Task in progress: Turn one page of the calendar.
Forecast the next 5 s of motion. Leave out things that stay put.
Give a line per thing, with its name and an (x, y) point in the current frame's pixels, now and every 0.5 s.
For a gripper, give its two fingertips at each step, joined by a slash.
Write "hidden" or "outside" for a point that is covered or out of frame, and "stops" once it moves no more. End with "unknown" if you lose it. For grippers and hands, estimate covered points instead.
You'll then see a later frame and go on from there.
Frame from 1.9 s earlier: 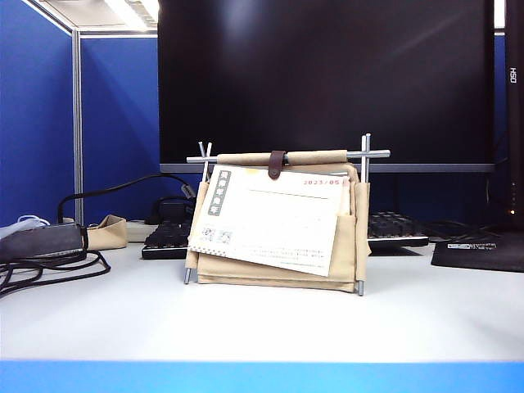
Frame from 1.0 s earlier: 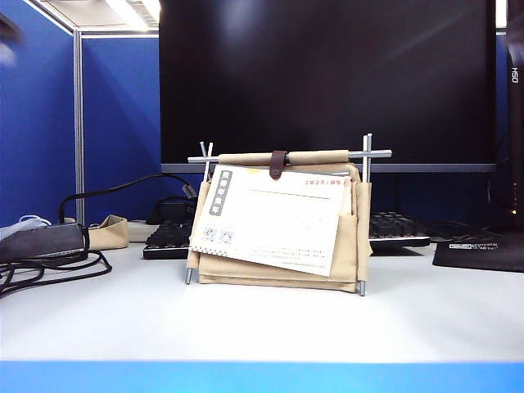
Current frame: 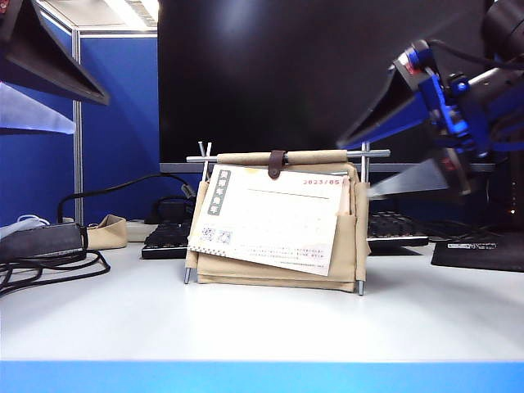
white May calendar page: (269, 217) (269, 217) (269, 217) (272, 216) (280, 215) (281, 215) (271, 214) (270, 213) (268, 210) (267, 210) (263, 206)
robot's left gripper: (80, 129)/(112, 103) (80, 130)/(112, 104) (75, 140)/(108, 115) stops
robot's right gripper: (340, 145)/(372, 192) (327, 136)/(354, 186) (280, 180)/(331, 213) (290, 192)/(343, 222) (302, 200)/(357, 224) (293, 179)/(346, 204) (275, 197)/(323, 228) (276, 212)/(307, 235) (279, 235)/(296, 248) (284, 243)/(297, 253) (289, 250)/(292, 252)

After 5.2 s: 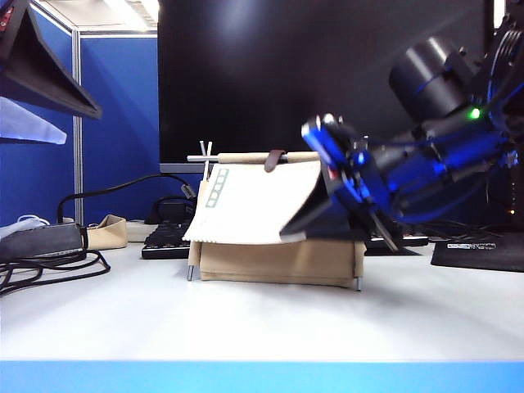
white May calendar page: (261, 203) (250, 147) (250, 139) (281, 124) (313, 109) (334, 115) (360, 132) (358, 125) (373, 115) (385, 104) hidden
beige fabric calendar stand: (278, 218) (278, 215) (282, 218) (303, 220) (324, 222) (338, 222) (345, 222) (355, 221) (362, 220) (367, 219) (367, 219)
robot's left gripper: (71, 140)/(105, 117) (71, 142)/(105, 120) (71, 141)/(105, 120) (67, 153)/(101, 133) (66, 154)/(101, 134) (66, 155)/(101, 135) (67, 160)/(101, 139) (68, 161)/(101, 140) (67, 168)/(100, 146) stops
robot's right gripper: (277, 232)/(280, 235) (264, 144)/(266, 146) (271, 132)/(272, 135) (275, 72)/(276, 76) (323, 57)/(324, 60) (342, 63)/(343, 67) (373, 108)/(375, 110) (384, 95)/(405, 132) (434, 72)/(451, 110) (474, 34)/(490, 67) (485, 18)/(486, 22)

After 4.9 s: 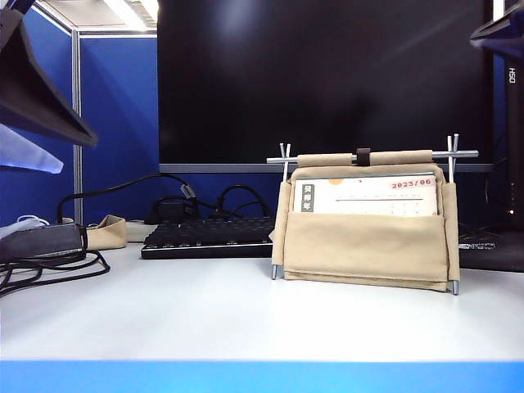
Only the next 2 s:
robot's left gripper: (69, 170)/(102, 146) (89, 136)/(90, 135) (87, 130)/(88, 130) (60, 209)/(61, 208) (50, 221)/(52, 221)
robot's right gripper: (488, 22)/(493, 32) (505, 31)/(507, 33) (507, 131)/(510, 132) outside outside

